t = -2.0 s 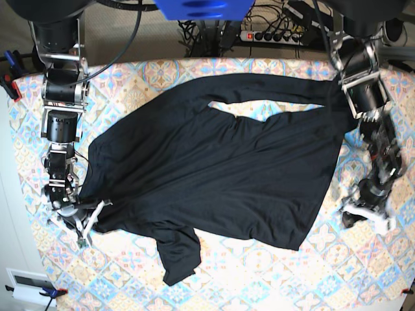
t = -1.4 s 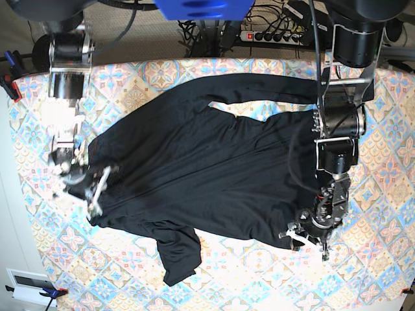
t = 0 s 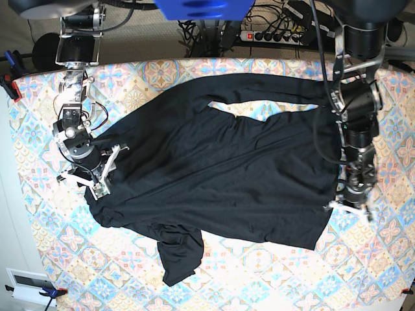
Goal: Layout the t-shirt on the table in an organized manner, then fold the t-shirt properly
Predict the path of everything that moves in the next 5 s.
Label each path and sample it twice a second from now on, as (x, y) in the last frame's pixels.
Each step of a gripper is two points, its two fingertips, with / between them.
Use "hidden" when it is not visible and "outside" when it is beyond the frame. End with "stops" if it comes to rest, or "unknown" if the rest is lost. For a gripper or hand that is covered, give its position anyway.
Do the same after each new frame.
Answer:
black long-sleeved t-shirt: (223, 167) (223, 167) (223, 167) (231, 167) (249, 166) (257, 166) (257, 166) (257, 166) (257, 166) (254, 166) (243, 168)
robot's left gripper: (345, 211)/(344, 212) (356, 203)/(354, 204) (330, 203)/(314, 207) (328, 202)/(327, 203) (385, 203)/(384, 204) (383, 191)/(373, 197) (376, 147)/(366, 154) (371, 126)/(361, 132) (370, 128)/(361, 135) (373, 130)/(364, 137) (371, 133)/(362, 139)
robot's right gripper: (106, 180)/(97, 184) (112, 166)/(102, 170) (113, 163)/(103, 167) (113, 163)/(103, 168) (124, 156)/(115, 160) (134, 138)/(125, 143) (132, 164)/(119, 168) (135, 182)/(124, 185) (144, 170)/(133, 172) (139, 173)/(138, 173) (77, 173)/(76, 173)

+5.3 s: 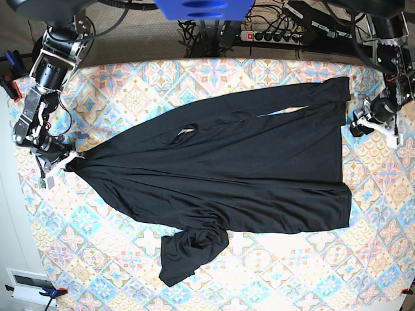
robot's left gripper: (361, 133)/(351, 137) (338, 142)/(327, 144) (344, 145)/(344, 145) (371, 145)/(371, 145) (354, 120)/(340, 122) (332, 122)/(317, 122) (364, 125)/(363, 125) (368, 123)/(363, 124) (366, 114)/(356, 117) (363, 113)/(352, 116) (363, 114)/(352, 117)
robot's right gripper: (74, 165)/(74, 165) (74, 164)/(74, 164) (73, 165)/(73, 165) (72, 162)/(71, 162) (72, 162)/(71, 162) (72, 162)/(71, 162) (75, 146)/(75, 146) (80, 136)/(78, 137) (129, 136)/(121, 141) (129, 128)/(119, 134) (127, 131)/(122, 133)

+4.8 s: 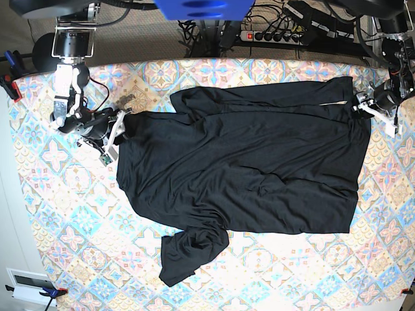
black long-sleeved t-shirt: (241, 166) (239, 164) (236, 164) (232, 163) stops
robot's left gripper: (363, 113)/(352, 116) (364, 119)/(353, 123) (360, 117)/(349, 119) (366, 103)/(353, 100) (345, 83)/(331, 77) (340, 80)/(339, 80) (331, 60)/(330, 59) (350, 95)/(349, 94) stops
robot's right gripper: (130, 129)/(120, 134) (109, 133)/(108, 134) (80, 145)/(79, 145) (77, 151)/(76, 152) (77, 152)/(76, 153) (77, 152)/(76, 152) (78, 147)/(77, 147) (82, 127)/(73, 132) (105, 112)/(97, 120) (122, 119)/(115, 128) (119, 113)/(113, 122)

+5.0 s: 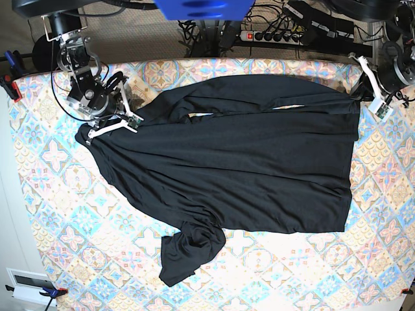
black long-sleeved t-shirt: (230, 161) (229, 162) (227, 164) (227, 166) (227, 168) (227, 170) (227, 170) (227, 169) (227, 169) (227, 169) (226, 166)
robot's left gripper: (350, 96)/(349, 95) (350, 100)/(349, 99) (350, 99)/(349, 98) (359, 84)/(358, 83) (371, 112)/(370, 112) (369, 119)/(368, 119) (348, 114)/(347, 113) (362, 101)/(344, 92) (349, 97)/(332, 92) (328, 94)/(326, 93) (347, 87)/(346, 86)
robot's right gripper: (119, 114)/(113, 123) (118, 119)/(118, 119) (96, 104)/(96, 105) (93, 90)/(92, 90) (93, 92)/(92, 93) (87, 128)/(86, 128) (94, 133)/(93, 134) (94, 133)/(94, 134) (94, 132)/(94, 133) (94, 133)/(94, 133) (99, 115)/(98, 116)

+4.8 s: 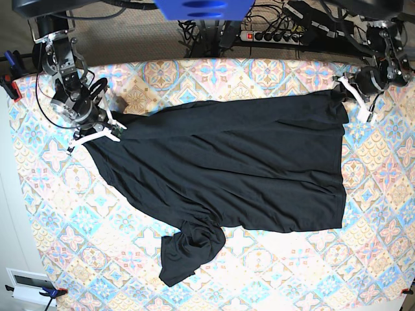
black long-sleeved t-shirt: (227, 169) (224, 158) (223, 152) (226, 163) (226, 172) stops
robot's left gripper: (334, 95)/(333, 95) (361, 88)/(360, 88) (366, 81)/(364, 80) (358, 121)/(357, 120) (359, 148)/(358, 148) (351, 152)/(350, 153) (345, 143)/(342, 143) (364, 144)/(352, 143) (360, 135)/(346, 132) (359, 125)/(345, 122) (351, 114)/(339, 114)
robot's right gripper: (95, 131)/(95, 131) (104, 97)/(103, 97) (102, 72)/(102, 73) (95, 116)/(95, 117) (96, 139)/(96, 139) (91, 140)/(91, 140) (91, 138)/(91, 138) (86, 124)/(79, 135) (82, 114)/(75, 124) (96, 114)/(89, 124) (96, 109)/(89, 120)

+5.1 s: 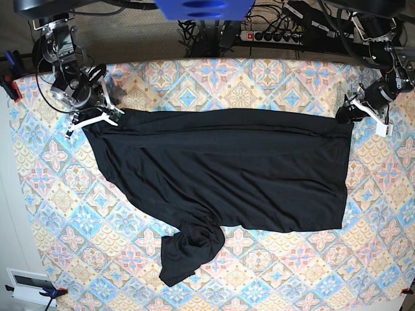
robot's left gripper: (348, 117)/(337, 118) (328, 130)/(320, 132) (330, 125)/(330, 126) (333, 126)/(333, 126) (333, 126)/(333, 126) (333, 126)/(333, 126) (334, 126)/(333, 126) (334, 126)/(333, 126) (334, 126)/(333, 126) (337, 126)/(336, 126) (339, 126)/(339, 126)
robot's right gripper: (96, 110)/(90, 121) (96, 110)/(89, 120) (97, 105)/(91, 116) (98, 96)/(89, 110) (97, 99)/(89, 113) (97, 110)/(88, 125) (71, 117)/(57, 125) (81, 117)/(70, 119) (87, 111)/(77, 111) (94, 112)/(84, 112) (90, 113)/(89, 113)

